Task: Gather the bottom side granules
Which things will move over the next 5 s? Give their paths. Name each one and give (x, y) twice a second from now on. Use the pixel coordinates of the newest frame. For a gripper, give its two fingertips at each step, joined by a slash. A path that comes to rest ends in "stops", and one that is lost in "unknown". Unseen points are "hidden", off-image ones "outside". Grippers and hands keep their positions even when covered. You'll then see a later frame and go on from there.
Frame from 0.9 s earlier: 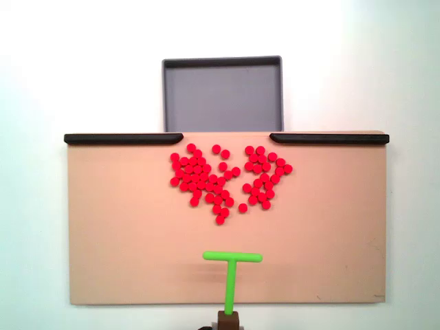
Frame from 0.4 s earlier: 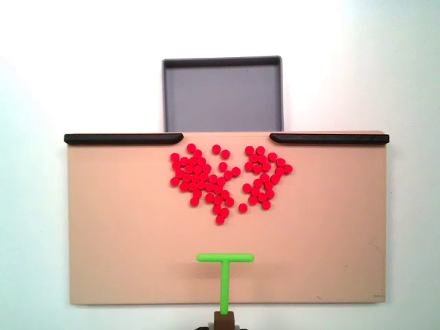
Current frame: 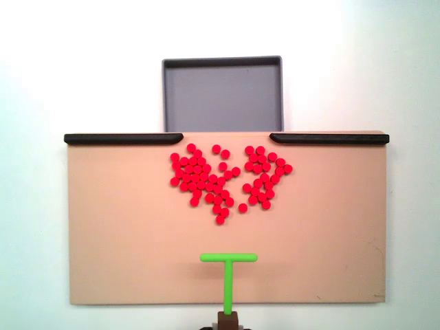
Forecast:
green T-shaped pusher with brown handle: (228, 296) (229, 296) (232, 294) (227, 293) (223, 290) (223, 282) (223, 272) (223, 258) (224, 240) (226, 230) (216, 247)
black robot gripper: (212, 327)/(243, 329) (213, 327)/(245, 329) (214, 324)/(246, 327) (212, 321)/(241, 322) (210, 316)/(237, 317) (210, 303)/(237, 304) (210, 293)/(237, 295) (210, 279)/(237, 280) (210, 261)/(237, 262) (211, 250)/(238, 252) (199, 269)/(229, 272)

